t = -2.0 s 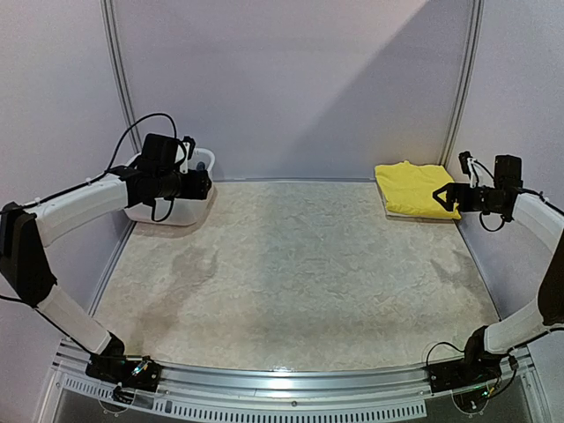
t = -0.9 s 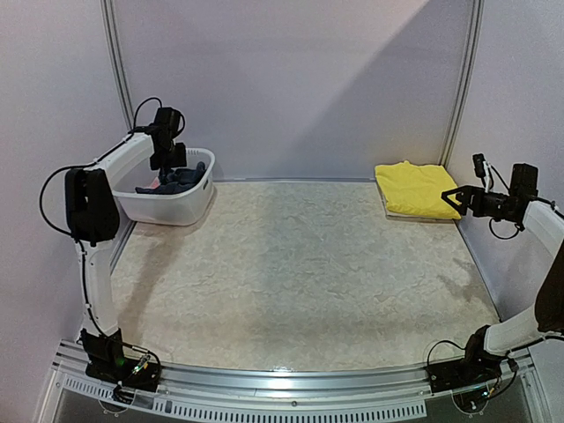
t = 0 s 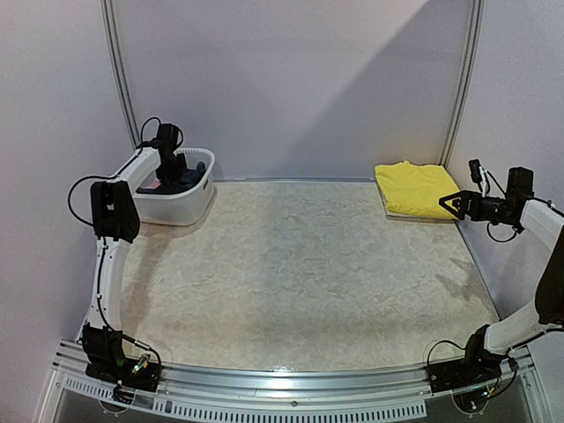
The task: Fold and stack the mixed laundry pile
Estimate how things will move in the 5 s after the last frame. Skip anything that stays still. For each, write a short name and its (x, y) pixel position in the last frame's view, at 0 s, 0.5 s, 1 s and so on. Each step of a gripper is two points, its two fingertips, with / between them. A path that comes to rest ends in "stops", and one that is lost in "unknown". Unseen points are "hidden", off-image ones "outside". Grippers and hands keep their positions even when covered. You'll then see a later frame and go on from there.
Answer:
navy printed tank top: (175, 182) (173, 165) (204, 115) (261, 146) (327, 214) (335, 269) (335, 269) (335, 269) (334, 267) (330, 263) (312, 256)
robot's left gripper: (173, 174)/(177, 173) (172, 137)/(172, 137) (197, 25)/(197, 25) (291, 13)/(291, 13) (369, 110)/(379, 115) (272, 167)/(293, 170) (251, 222)/(263, 225) (281, 248)/(294, 254) (293, 272)/(302, 275) (299, 244)/(299, 244) (282, 204)/(282, 204)
robot's right gripper: (440, 201)/(453, 203) (440, 201)/(453, 203) (440, 201)/(452, 202) (440, 201)/(451, 201) (440, 202)/(451, 202) (419, 199)/(432, 184) (350, 270)/(352, 245) (362, 262)/(369, 248) (385, 247)/(385, 247) (373, 243)/(385, 230) (372, 250)/(372, 250)

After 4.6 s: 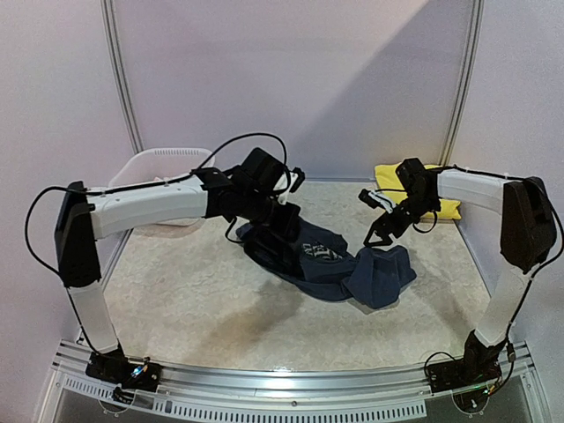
navy printed tank top: (330, 262) (308, 255) (289, 249) (288, 252) (287, 254) (285, 227) (281, 189) (281, 257) (284, 293) (285, 293) (318, 295)
robot's left gripper: (296, 224)/(296, 224) (276, 199)/(276, 199) (267, 192)/(267, 192) (265, 202)/(265, 202) (257, 205)/(257, 205) (252, 203)/(252, 203) (227, 132)/(227, 132) (223, 190)/(223, 190) (229, 199)/(229, 199) (183, 250)/(207, 255) (195, 290)/(201, 291)
robot's right gripper: (365, 245)/(377, 234) (378, 235)/(379, 235) (368, 224)/(378, 218) (325, 232)/(334, 228) (311, 251)/(318, 249) (315, 247)/(316, 247) (372, 163)/(373, 162) (408, 294)/(403, 274) (348, 233)/(352, 221) (325, 271)/(331, 263) (384, 279)/(384, 278)

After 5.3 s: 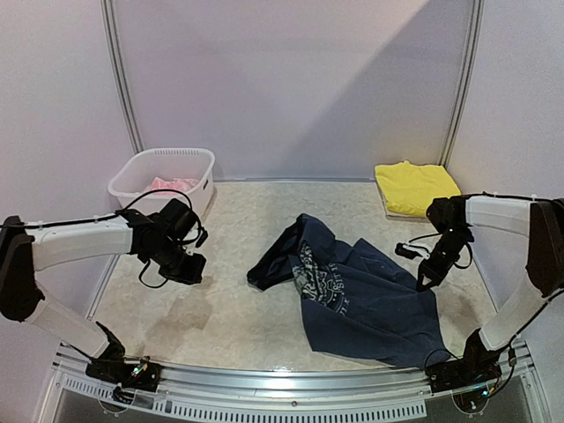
navy printed tank top: (357, 297) (366, 298) (369, 297) (350, 289) (337, 296) (339, 305) (339, 305) (340, 304) (341, 304) (342, 303) (346, 300)
robot's left gripper: (201, 280)/(201, 280) (236, 277)/(251, 281) (267, 271)/(267, 271) (222, 193)/(223, 193) (183, 261)/(193, 267) (233, 252)/(246, 257) (245, 259)/(253, 260) stops
robot's right gripper: (419, 290)/(420, 289) (427, 279)/(428, 279) (421, 280)/(422, 280) (440, 246)/(440, 246) (459, 292)/(462, 279) (424, 235)/(428, 228) (389, 255)/(392, 250) (389, 257)/(393, 252) (398, 254)/(401, 250) (404, 254)/(408, 247) (409, 250)/(409, 249)

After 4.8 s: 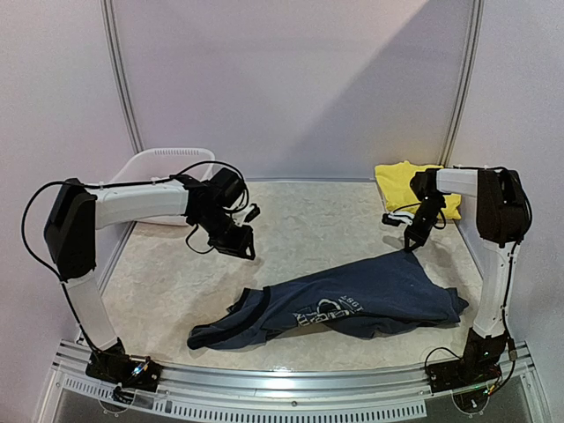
navy printed tank top: (343, 302) (351, 295) (358, 290) (360, 287) (371, 273) (373, 274) (364, 271) (342, 266) (326, 279) stops
robot's left gripper: (246, 256)/(254, 258) (258, 267)/(268, 268) (281, 272)/(288, 272) (286, 253)/(286, 253) (282, 224)/(292, 225) (279, 265)/(283, 265) (255, 245)/(255, 245) (217, 281)/(217, 281) (217, 243)/(228, 247) (275, 251)/(286, 254) (283, 261)/(290, 263)
robot's right gripper: (408, 251)/(408, 250) (423, 232)/(424, 231) (421, 236)/(421, 236) (421, 234)/(421, 234) (440, 192)/(440, 192) (441, 202)/(442, 202) (445, 196)/(446, 196) (442, 238)/(442, 237) (444, 264)/(444, 263) stops

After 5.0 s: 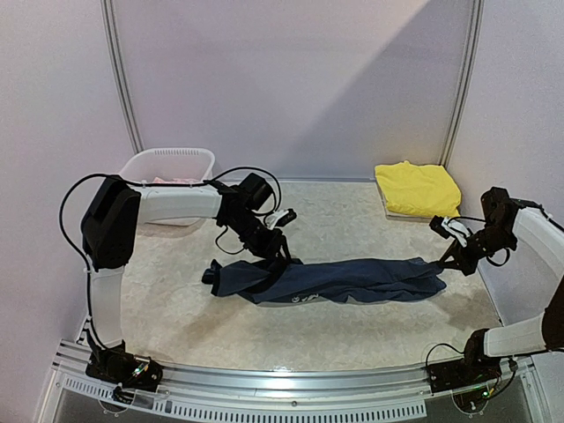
navy printed tank top: (326, 279) (326, 279) (328, 272) (330, 238) (308, 194) (301, 219) (323, 295) (312, 263) stops
robot's left gripper: (283, 261)/(290, 263) (283, 266)/(288, 267) (278, 259)/(279, 259) (248, 186)/(249, 186) (188, 105)/(189, 105) (135, 85)/(135, 86) (241, 199)/(242, 200) (241, 187)/(253, 190) (232, 255)/(244, 262) (216, 294)/(227, 302) (206, 311)/(213, 317)
robot's right gripper: (440, 265)/(440, 264) (439, 264)/(439, 263) (440, 258)/(440, 257) (447, 182)/(447, 182) (476, 124)/(476, 124) (521, 107)/(521, 106) (436, 198)/(436, 198) (417, 196)/(427, 194) (428, 245)/(436, 238) (429, 296)/(433, 283) (435, 298)/(435, 297)

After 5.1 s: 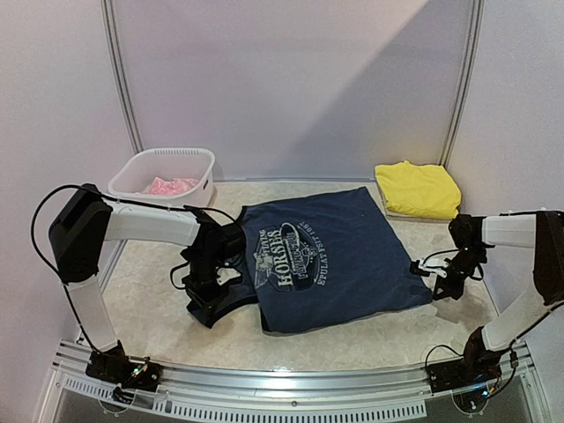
navy printed tank top: (311, 262) (311, 262) (311, 262) (313, 262) (319, 269) (317, 281) (316, 285) stops
robot's left gripper: (206, 313)/(211, 317) (195, 290)/(206, 298) (181, 300)/(198, 297) (196, 317)/(209, 313) (202, 311)/(202, 311) (173, 328)/(173, 328) (188, 271)/(203, 273) (202, 276)/(217, 281) (211, 280)/(213, 281) (203, 257)/(203, 257) (183, 259)/(195, 265)
robot's right gripper: (436, 299)/(436, 298) (444, 299)/(447, 287) (429, 296)/(433, 287) (435, 300)/(435, 300) (443, 303)/(443, 302) (454, 308)/(455, 307) (460, 288)/(462, 275) (409, 232)/(412, 223) (387, 262)/(391, 255) (391, 262)/(395, 254) (391, 264)/(396, 256)

